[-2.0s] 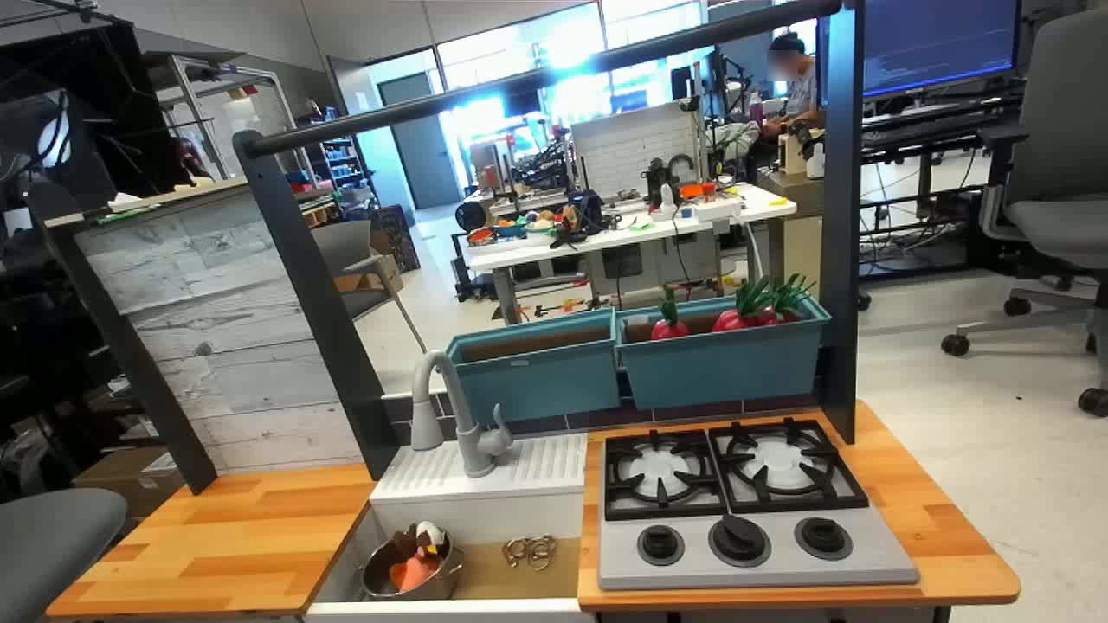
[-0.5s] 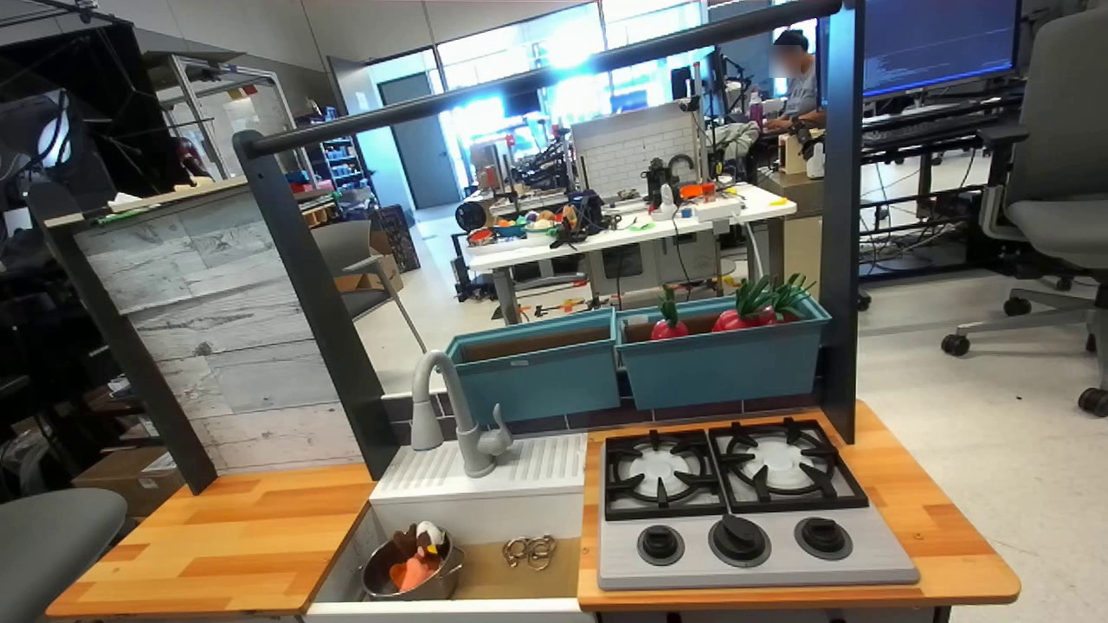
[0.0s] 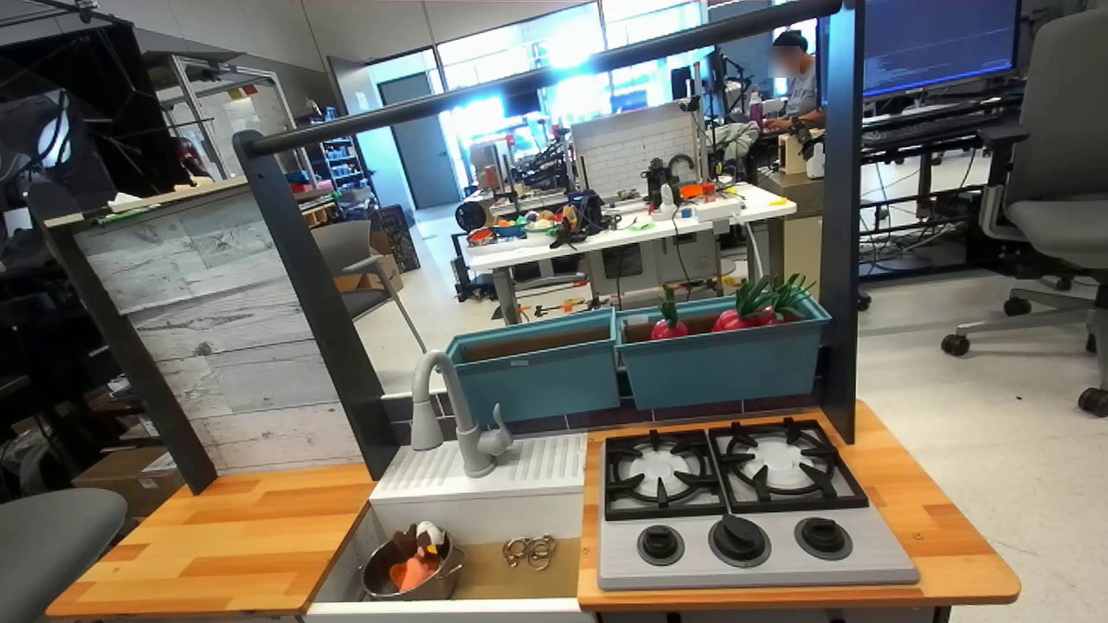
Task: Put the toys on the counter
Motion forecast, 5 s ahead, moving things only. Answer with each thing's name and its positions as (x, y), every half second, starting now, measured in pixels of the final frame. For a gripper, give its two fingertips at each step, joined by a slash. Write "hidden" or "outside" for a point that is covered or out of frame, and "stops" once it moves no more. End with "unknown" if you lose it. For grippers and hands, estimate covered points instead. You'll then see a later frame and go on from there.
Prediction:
gripper: outside outside outside (263, 317)/(170, 316) (308, 345)/(221, 343) (348, 404)/(287, 397) (416, 472)/(366, 467) (397, 555)/(336, 562) (405, 554)/(344, 561) (435, 576)/(384, 582) (445, 567)/(412, 575)

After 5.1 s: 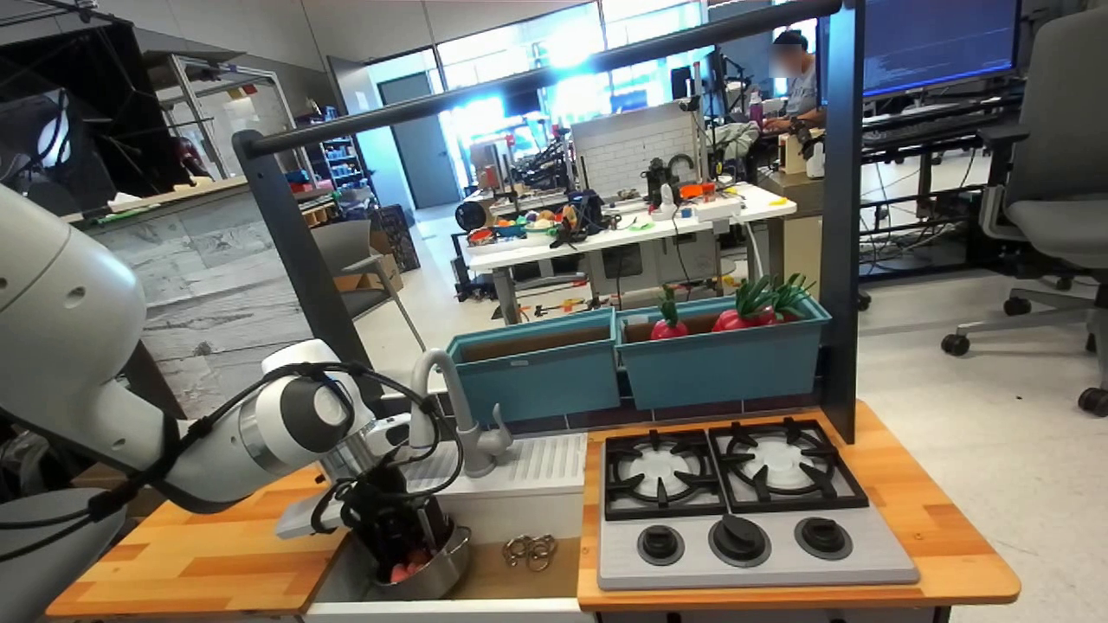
brown plush bear: (414, 554) (423, 554) (421, 552) (345, 504) (241, 485) (214, 485) (205, 498) (199, 529) stops
brown and white plush toy: (438, 528) (443, 528) (417, 529) (391, 528) stops
gripper: (444, 568)/(414, 575) (427, 578)/(421, 580) (419, 584)/(414, 587) (352, 527)/(347, 530) (227, 504)/(221, 507) (185, 504)/(177, 506) (186, 521)/(177, 521) (208, 506)/(159, 509) (222, 510)/(156, 508) (205, 511)/(144, 498) (225, 469)/(174, 468)

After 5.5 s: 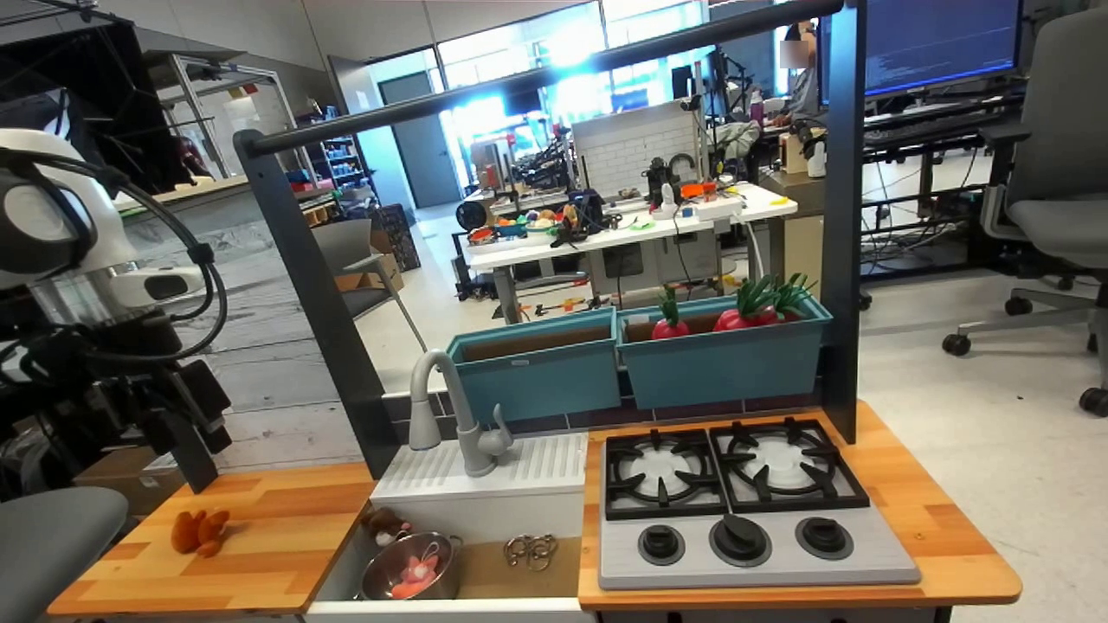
gripper: (223, 448)/(173, 452) (224, 448)/(174, 452) (242, 471)/(193, 472) (363, 497)/(316, 498) (399, 516)/(352, 517) (405, 518)/(359, 519) (401, 530)/(379, 531) (401, 528)/(399, 528) (414, 543)/(390, 544) (429, 583)/(381, 578) (436, 587)/(389, 578)

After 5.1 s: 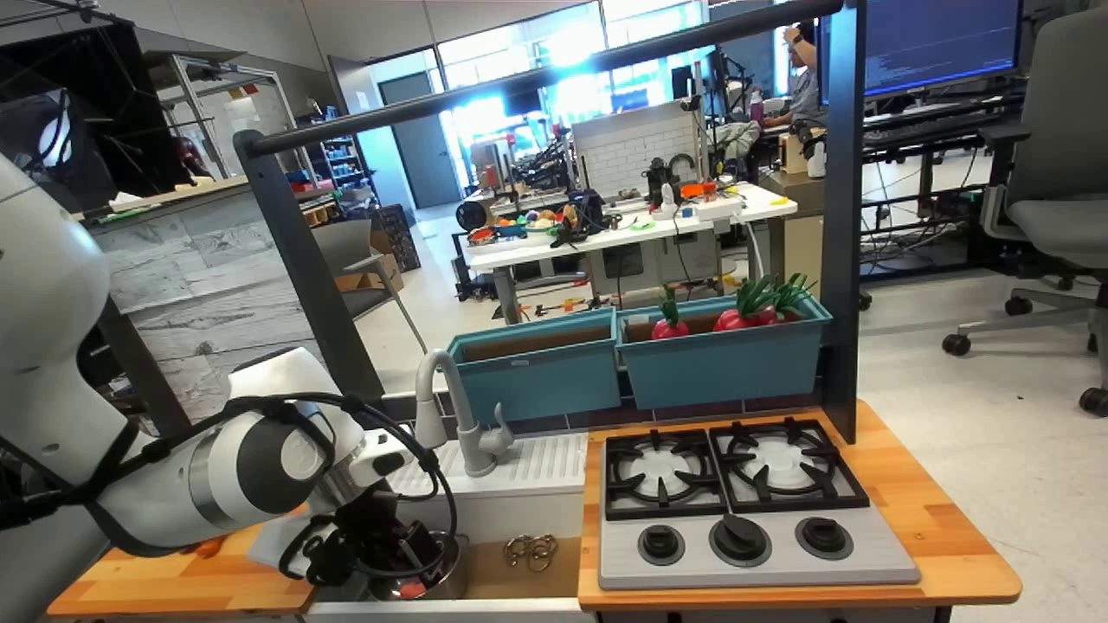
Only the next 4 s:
pink plush bunny: (414, 580) (416, 578) (419, 576) (408, 560) (371, 517) (334, 475) (275, 457) (283, 478) (303, 498)
gripper: (436, 588)/(390, 579) (440, 579)/(405, 575) (445, 566)/(418, 565) (432, 561)/(427, 561) (409, 534)/(404, 534) (341, 471)/(336, 472) (251, 442)/(245, 443) (279, 467)/(273, 467) (278, 473)/(245, 471)

